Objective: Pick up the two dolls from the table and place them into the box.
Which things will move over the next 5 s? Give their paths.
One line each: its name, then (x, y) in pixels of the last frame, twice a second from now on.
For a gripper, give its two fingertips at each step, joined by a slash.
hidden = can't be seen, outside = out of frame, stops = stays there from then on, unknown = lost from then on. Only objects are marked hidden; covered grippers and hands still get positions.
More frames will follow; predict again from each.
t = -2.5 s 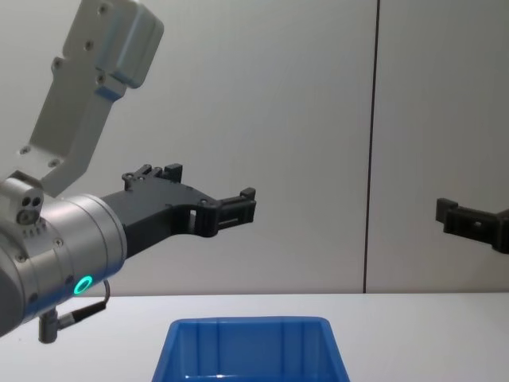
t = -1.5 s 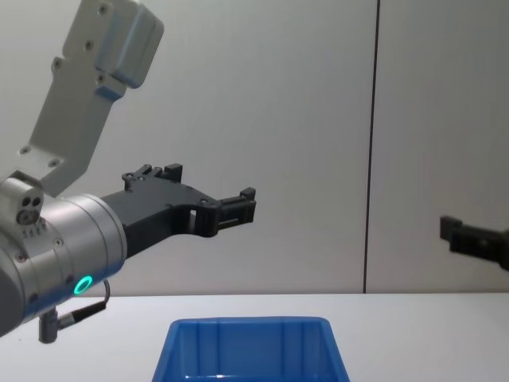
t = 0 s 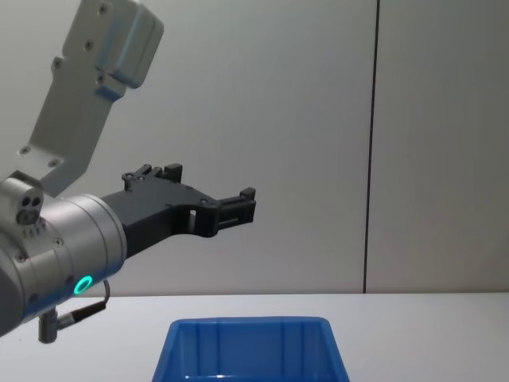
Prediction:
pink toy pig: hidden (507, 380) (507, 380) (499, 346) (433, 291) (342, 284) hidden hidden hidden hidden hidden
right gripper: outside outside outside (501, 380)/(507, 359) (433, 322)/(469, 304) (345, 318)/(379, 296) (332, 341)/(372, 308) (320, 364)/(365, 319) (322, 380)/(371, 335) (384, 380)/(431, 364) (422, 380)/(468, 380)

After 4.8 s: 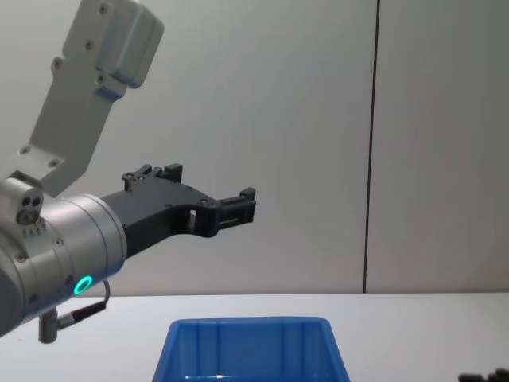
brown toy lion: hidden hidden hidden hidden (369, 335) (307, 354) (277, 380) (270, 380) stops
left gripper: (175, 174)/(249, 197) (175, 174)/(249, 197) (175, 174)/(249, 197) (175, 174)/(249, 197) (175, 174)/(249, 197) (175, 174)/(249, 197) (175, 174)/(249, 197) (175, 174)/(249, 197) (173, 174)/(247, 198) (119, 189)/(196, 216) (65, 250)/(142, 278)
right gripper: (422, 380)/(468, 380) outside outside outside (367, 356)/(401, 328) (298, 339)/(335, 298) (282, 345)/(325, 289) (331, 349)/(375, 292) (391, 361)/(434, 306) (411, 365)/(453, 310) (415, 365)/(458, 311)

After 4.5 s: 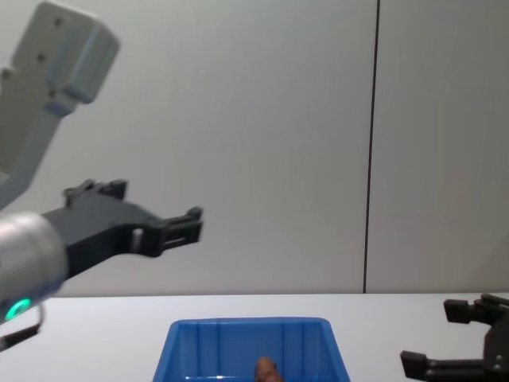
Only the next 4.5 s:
left gripper: (119, 189)/(196, 216) (65, 250)/(142, 278) (24, 312)/(101, 338) (32, 365)/(107, 380) outside outside outside outside outside (191, 207)/(257, 232)

